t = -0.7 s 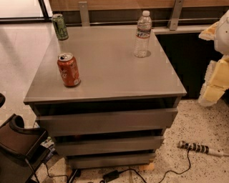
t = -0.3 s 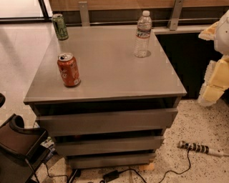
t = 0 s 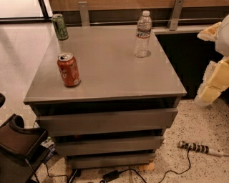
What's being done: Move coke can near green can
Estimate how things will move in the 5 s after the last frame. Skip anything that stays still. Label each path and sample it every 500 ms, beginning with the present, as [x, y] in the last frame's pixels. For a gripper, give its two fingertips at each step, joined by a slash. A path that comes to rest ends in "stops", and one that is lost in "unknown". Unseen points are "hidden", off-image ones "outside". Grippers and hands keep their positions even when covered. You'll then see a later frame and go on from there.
robot gripper with yellow fingers: [199, 103]/[198, 36] [184, 105]/[187, 38] [159, 108]/[169, 44] [129, 108]/[148, 50] [116, 100]/[141, 48] [107, 95]/[134, 48] [92, 93]/[119, 50] [77, 91]/[103, 53] [69, 87]/[94, 51] [65, 81]/[88, 50] [64, 76]/[81, 54]

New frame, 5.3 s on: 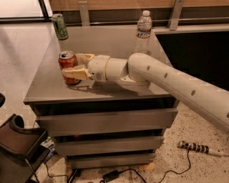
red coke can: [70, 68] [70, 67] [68, 68] [68, 52] [68, 36] [77, 31] [87, 28] [82, 29] [77, 30] stops
robot gripper with yellow fingers: [63, 72]/[76, 56] [63, 71]/[75, 57] [62, 71]/[73, 58] [62, 54]/[74, 43] [61, 37]/[74, 29] [71, 31]/[82, 25] [80, 28]/[91, 23] [76, 29]/[87, 24] [72, 30]/[82, 24] stops

